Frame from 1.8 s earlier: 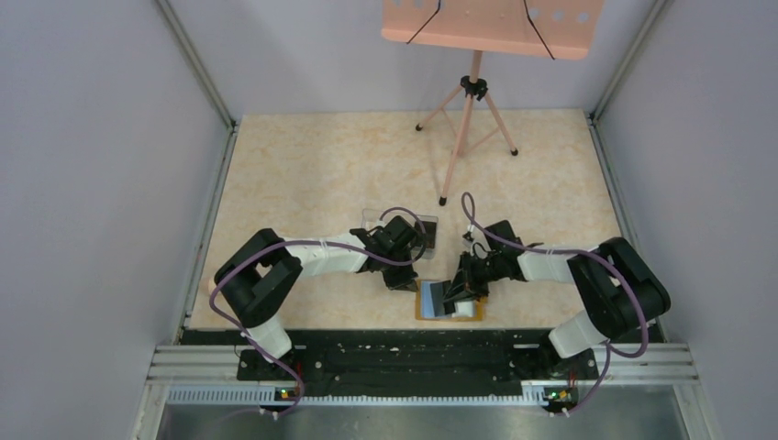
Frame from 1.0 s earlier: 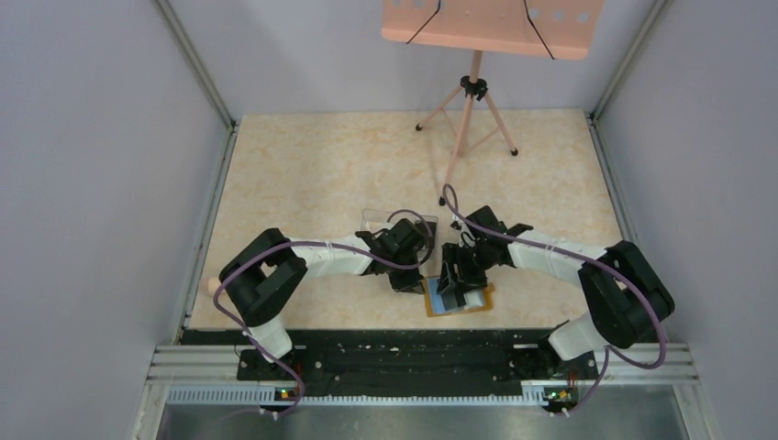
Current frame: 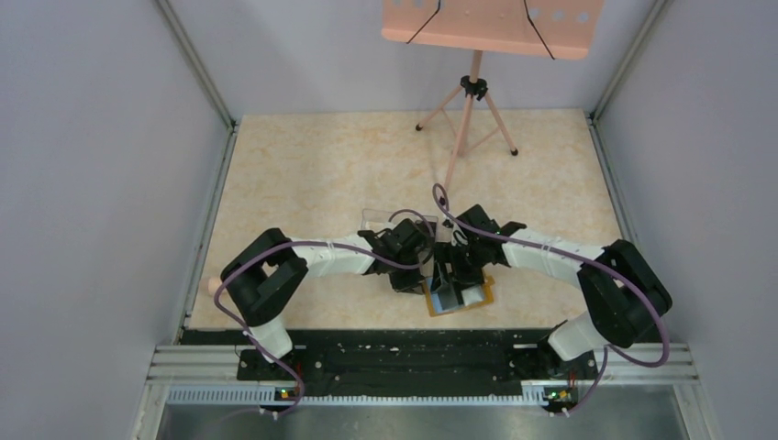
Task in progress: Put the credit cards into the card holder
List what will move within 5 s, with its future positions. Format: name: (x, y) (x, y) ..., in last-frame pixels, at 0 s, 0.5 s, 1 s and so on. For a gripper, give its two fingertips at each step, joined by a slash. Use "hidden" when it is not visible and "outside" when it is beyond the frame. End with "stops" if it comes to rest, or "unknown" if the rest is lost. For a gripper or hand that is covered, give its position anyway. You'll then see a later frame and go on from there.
orange card holder with blue sleeves: (459, 294) (466, 290) (469, 288) (464, 289) (447, 295) (434, 302) (433, 303) (430, 304) stops
black credit card: (450, 294) (458, 291) (460, 289) (453, 289) (434, 294) (419, 299) (418, 298) (415, 300) stops
robot's left gripper: (422, 291)/(422, 291) (425, 291)/(425, 291) (426, 291)/(426, 291) (426, 291)/(426, 291) (412, 296)/(412, 296) (389, 290)/(397, 289) (397, 288)/(405, 286) (398, 280)/(406, 278) (406, 298)/(415, 296) (400, 298)/(409, 296) (398, 299)/(405, 298)
robot's right gripper: (433, 291)/(454, 290) (444, 289)/(467, 284) (445, 284)/(471, 278) (450, 287)/(468, 283) (440, 291)/(442, 291) (424, 301)/(428, 301) stops

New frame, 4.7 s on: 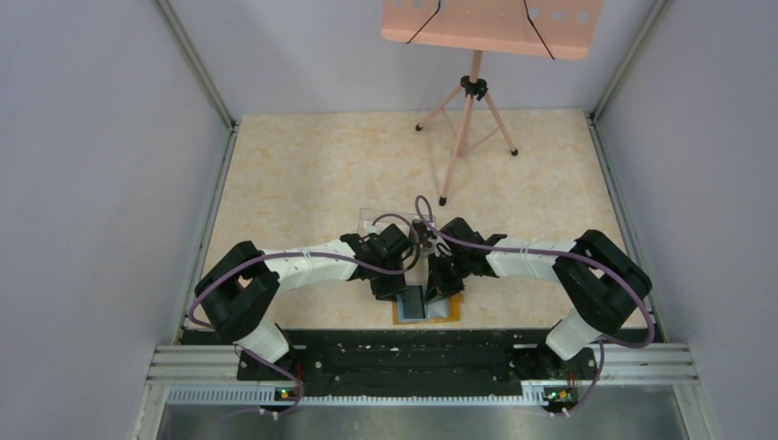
black credit card: (412, 301) (412, 301) (413, 301) (419, 300) (430, 301) (440, 301) stops
robot's left gripper: (397, 299)/(406, 297) (399, 297)/(407, 296) (402, 296)/(407, 296) (411, 293)/(411, 293) (426, 290)/(427, 290) (437, 294)/(443, 293) (451, 287)/(459, 285) (414, 228)/(420, 224) (402, 232)/(409, 228) (403, 239)/(408, 237) (406, 237)/(406, 237)
robot's right gripper: (425, 301)/(425, 301) (425, 301)/(425, 301) (424, 301)/(424, 301) (425, 301)/(425, 301) (430, 300)/(437, 300) (446, 284)/(466, 282) (453, 264)/(471, 265) (439, 248)/(460, 251) (430, 243)/(442, 246) (426, 245)/(430, 246) (424, 245)/(431, 247)

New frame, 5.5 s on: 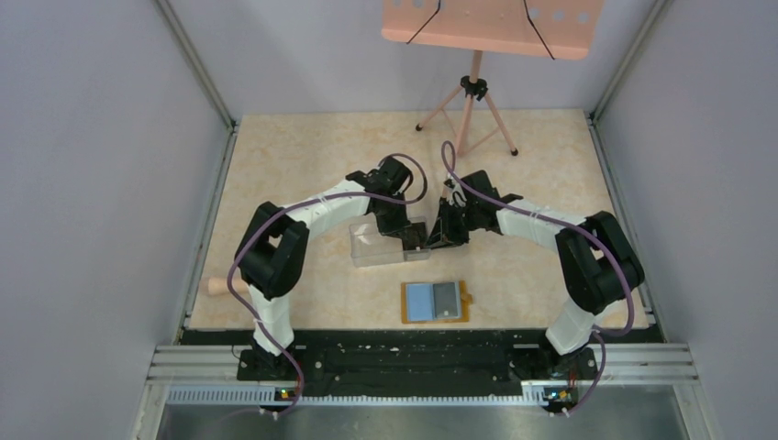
robot's left gripper: (406, 237)/(406, 237) (406, 234)/(407, 234) (407, 233)/(409, 232) (409, 231)/(411, 231) (413, 228)/(415, 228) (417, 226)/(420, 226) (424, 230)/(427, 230) (416, 232)/(417, 232) (417, 232)/(417, 232) (403, 231)/(403, 231) (418, 240)/(418, 240)
robot's right gripper: (426, 246)/(428, 247) (426, 247)/(428, 247) (426, 247)/(428, 247) (426, 247)/(428, 247) (426, 247)/(428, 247) (427, 247)/(429, 247) (425, 249)/(427, 250) (426, 249)/(428, 250) (426, 242)/(431, 243) (427, 230)/(443, 232) (425, 250)/(429, 253)

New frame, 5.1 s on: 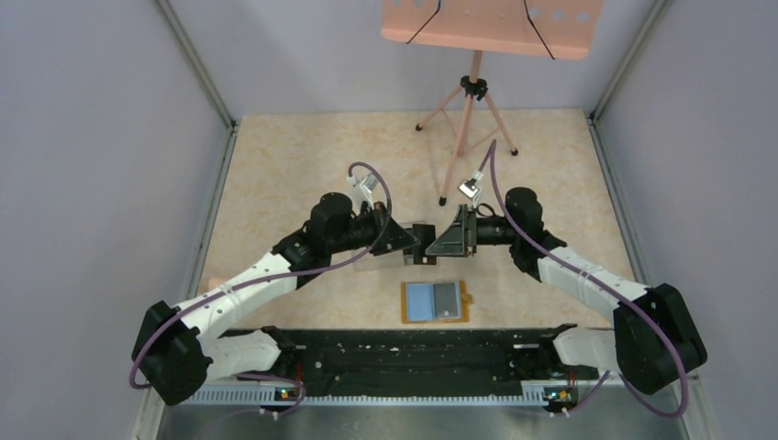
black credit card: (424, 244) (427, 246) (427, 247) (435, 265) (444, 286) (444, 292) (443, 294) (445, 299) stops
robot's left gripper: (419, 240)/(419, 240) (420, 243)/(420, 243) (415, 247)/(421, 245) (401, 274)/(409, 269) (393, 295)/(396, 293) (403, 302)/(403, 302) stops
robot's right gripper: (425, 249)/(427, 250) (429, 246)/(429, 247) (430, 248)/(430, 248) (444, 280)/(444, 280) (450, 292)/(450, 292) (447, 294)/(447, 294) (445, 296)/(445, 296) stops

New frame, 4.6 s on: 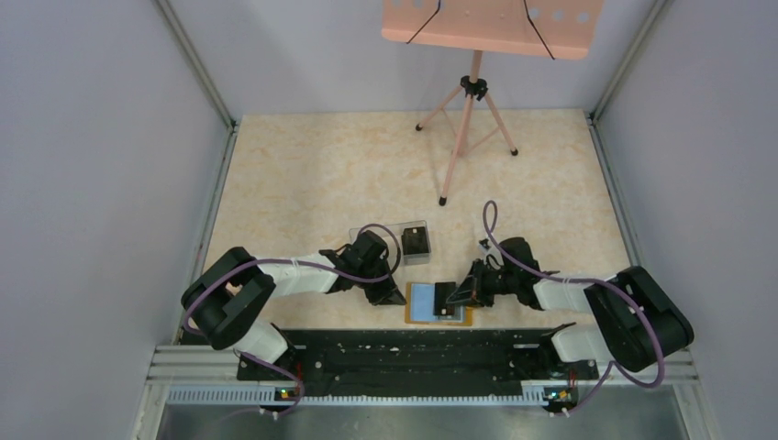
black credit card: (450, 303) (450, 303) (450, 303) (451, 304) (454, 302) (457, 298) (454, 298) (454, 298) (456, 297) (462, 296) (465, 296)
black credit card: (445, 299) (446, 300) (445, 302) (442, 304) (436, 302) (434, 300) (427, 301) (429, 301) (432, 300) (438, 300) (439, 299)
robot's left gripper: (405, 301)/(405, 301) (405, 301)/(405, 301) (406, 301)/(406, 301) (406, 301)/(406, 301) (406, 301)/(406, 301) (410, 300)/(410, 300) (410, 300)/(410, 300) (404, 299)/(404, 299) (403, 291)/(403, 291) (420, 284)/(423, 282) (428, 292)/(431, 291)
robot's right gripper: (448, 300)/(448, 300) (448, 301)/(448, 301) (448, 305)/(448, 305) (445, 306)/(445, 306) (431, 301)/(439, 304) (429, 298)/(443, 300) (425, 301)/(429, 302) (417, 299)/(433, 300) (420, 299)/(442, 299) (435, 294)/(450, 296) (444, 299)/(448, 299)

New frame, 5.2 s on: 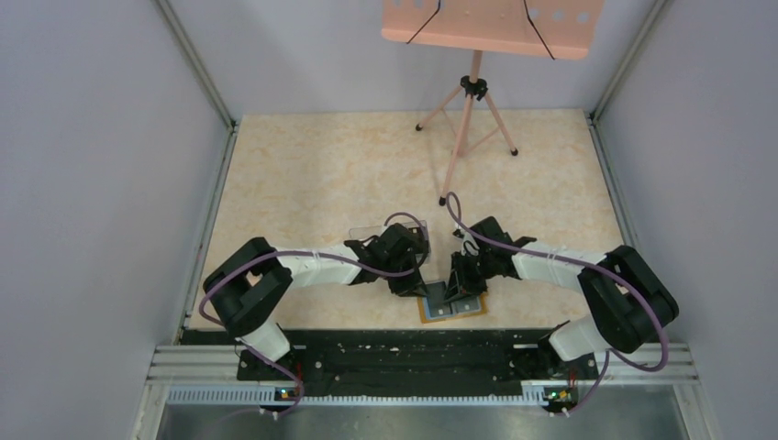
orange card holder with blue sleeves: (452, 300) (451, 300) (450, 300) (450, 300) (450, 300) (450, 300) (448, 300) (447, 300) (448, 302) (446, 303) (428, 301)
black credit card: (464, 297) (463, 297) (462, 297) (462, 297) (462, 297) (462, 297) (461, 298) (461, 298) (462, 299) (460, 301) (442, 297)
robot's right gripper: (445, 299)/(448, 300) (446, 300)/(446, 300) (445, 301)/(445, 301) (444, 301)/(444, 301) (442, 301)/(444, 301) (437, 300)/(444, 302) (435, 300)/(444, 302) (431, 298)/(446, 301) stops

